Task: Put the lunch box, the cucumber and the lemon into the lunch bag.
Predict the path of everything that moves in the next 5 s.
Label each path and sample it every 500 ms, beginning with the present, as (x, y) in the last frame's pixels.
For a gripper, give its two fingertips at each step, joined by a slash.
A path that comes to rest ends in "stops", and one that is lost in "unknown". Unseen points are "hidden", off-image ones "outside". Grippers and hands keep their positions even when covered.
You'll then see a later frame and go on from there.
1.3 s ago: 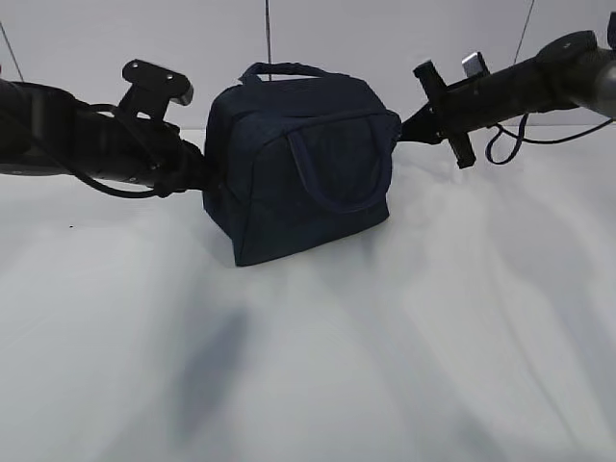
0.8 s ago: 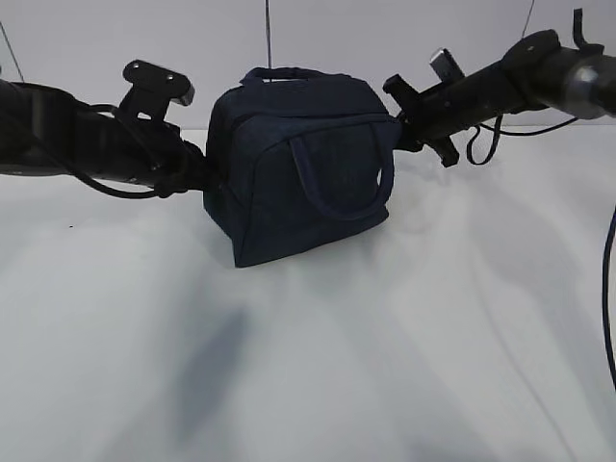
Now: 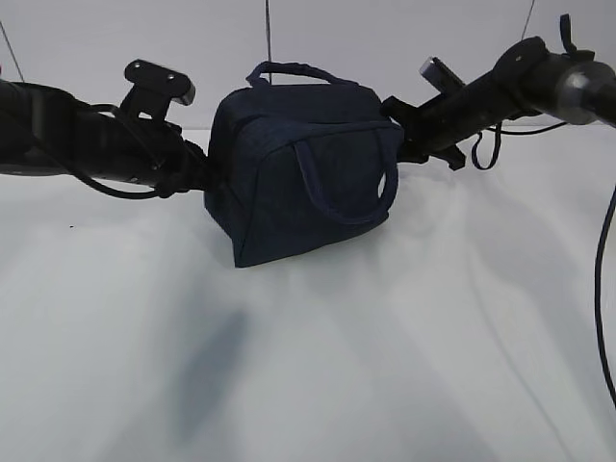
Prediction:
robot's left gripper: (228, 171)/(228, 171) (228, 171)/(228, 171) (227, 167)/(228, 168) (223, 150)/(234, 155) (206, 145)/(224, 157) (180, 96)/(197, 118) (140, 7)/(163, 32) outside outside stops
robot's right gripper: (378, 162)/(378, 162) (370, 155)/(372, 156) (367, 109)/(383, 114) (408, 75)/(426, 74) (437, 60)/(457, 55) (440, 27)/(461, 23) outside outside outside outside outside

